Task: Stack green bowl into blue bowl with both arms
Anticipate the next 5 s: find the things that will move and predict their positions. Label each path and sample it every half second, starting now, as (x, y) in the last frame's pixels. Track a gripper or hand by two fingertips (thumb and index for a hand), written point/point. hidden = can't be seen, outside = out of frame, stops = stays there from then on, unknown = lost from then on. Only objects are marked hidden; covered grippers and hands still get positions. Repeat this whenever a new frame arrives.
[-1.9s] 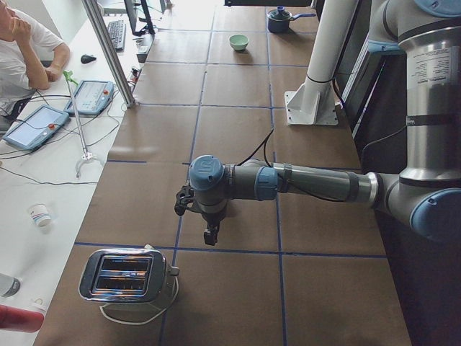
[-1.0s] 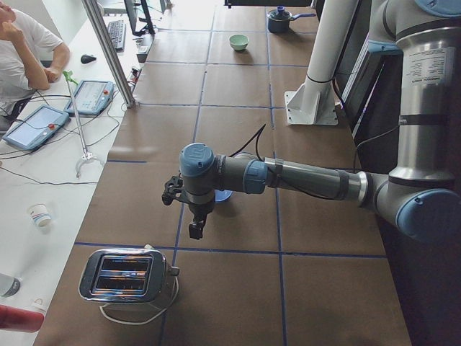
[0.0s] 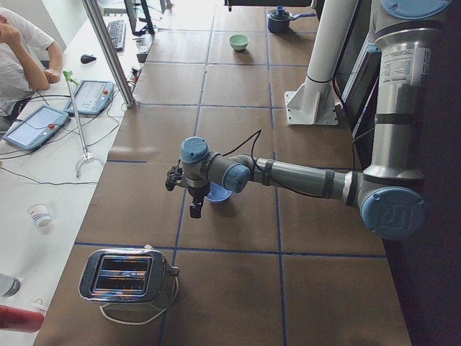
blue bowl: (218, 192) (217, 185) (215, 178) (213, 172) (214, 123) (220, 103) (228, 101) stops
left gripper: (194, 218)/(197, 213) (200, 208)/(202, 203) (206, 198)/(208, 193) (212, 188)/(214, 183) (216, 135)/(217, 131) (223, 112)/(223, 109) (229, 111)/(229, 108) (227, 114)/(227, 111) (224, 119)/(224, 115) (212, 165)/(214, 161) (200, 211)/(204, 207)
right gripper: (230, 12)/(230, 9) (230, 12)/(230, 9) (231, 12)/(231, 9) (231, 12)/(231, 9) (231, 12)/(231, 10) (230, 12)/(230, 10) (230, 12)/(230, 10) (229, 12)/(229, 10) (228, 12)/(228, 10) (230, 19)/(230, 16) (232, 25)/(233, 23)
hand on the left: (0, 31)/(1, 25) (6, 31)/(7, 25) (12, 30)/(14, 24) (18, 30)/(21, 24) (33, 37)/(41, 36) (35, 63)/(43, 65) (31, 91)/(34, 94) stops

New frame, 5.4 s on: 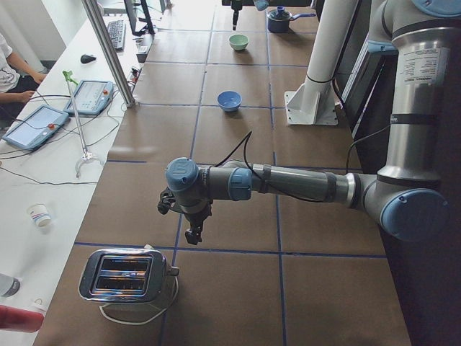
green bowl: (238, 42) (238, 42) (238, 42) (231, 44) (231, 62) (231, 81) (231, 91) (230, 94) (229, 97) stops
left gripper: (192, 244)/(197, 239) (192, 243)/(197, 238) (192, 241)/(197, 237) (192, 241)/(197, 236) (191, 239)/(196, 235) (191, 238)/(196, 234) (191, 237)/(196, 233) (191, 238)/(196, 233) (191, 238)/(197, 233) (196, 241)/(201, 237) (205, 249)/(209, 244)
right gripper: (234, 30)/(235, 28) (237, 35)/(237, 32) (239, 39)/(239, 36) (232, 41)/(232, 38) (232, 59)/(233, 56) (233, 76)/(234, 73) (231, 85)/(232, 82) (227, 84)/(228, 80) (223, 83)/(224, 79) (224, 69)/(225, 65) (230, 41)/(231, 39)
hand on the left: (31, 92)/(34, 94) (31, 92)/(34, 94) (31, 91)/(34, 94) (30, 91)/(34, 93) (31, 91)/(34, 93) (31, 91)/(34, 93) (32, 91)/(35, 92) (33, 90)/(37, 90) (34, 89)/(38, 89) (37, 85)/(41, 86) (41, 81)/(45, 82)
hand on the right: (43, 76)/(45, 81) (43, 76)/(45, 81) (43, 76)/(45, 81) (43, 76)/(45, 81) outside outside outside outside outside (66, 46)/(71, 48) (67, 42)/(72, 43)

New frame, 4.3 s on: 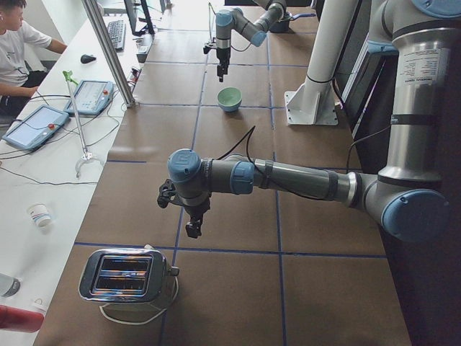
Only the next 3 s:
left gripper: (192, 238)/(197, 234) (201, 245)/(205, 240) (210, 253)/(213, 247) (217, 258)/(220, 252) stops
right gripper: (220, 82)/(222, 79) (227, 55)/(228, 52) (233, 27)/(234, 25) (238, 7)/(239, 5) stops
hand on the left: (35, 88)/(39, 88) (39, 83)/(43, 84) (44, 78)/(47, 80) (56, 63)/(61, 65) (92, 18)/(102, 19) (107, 11)/(117, 12) (119, 9)/(127, 10)
hand on the right: (66, 48)/(70, 50) (66, 44)/(71, 45) (67, 40)/(73, 40) (73, 31)/(80, 31) (94, 10)/(101, 11) (103, 8)/(110, 8) (110, 9)/(117, 7)

